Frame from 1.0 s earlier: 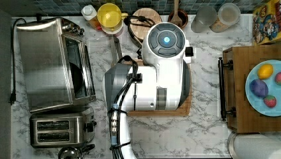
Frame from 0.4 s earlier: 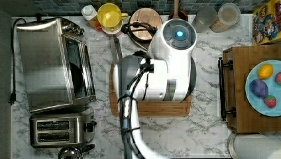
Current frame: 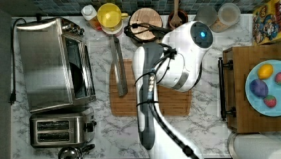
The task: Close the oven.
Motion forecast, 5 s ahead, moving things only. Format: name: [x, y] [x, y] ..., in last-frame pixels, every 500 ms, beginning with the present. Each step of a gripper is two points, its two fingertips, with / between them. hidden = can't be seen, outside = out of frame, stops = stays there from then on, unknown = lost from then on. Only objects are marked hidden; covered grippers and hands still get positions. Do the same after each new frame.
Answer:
glass oven door with metal handle: [106, 68] [106, 68] [106, 68] [106, 68] [106, 68] [106, 68] [106, 68] [105, 68] [102, 68] [98, 68] [89, 69]
gripper: [149, 59]/[145, 58] [144, 62]/[140, 62] [138, 62]/[135, 62] [137, 68]/[134, 68] [127, 68]/[124, 68] [126, 68]/[123, 69] [125, 69]/[123, 69] [123, 69]/[121, 69] [121, 68]/[118, 68] [114, 67]/[111, 68] [101, 64]/[97, 65]

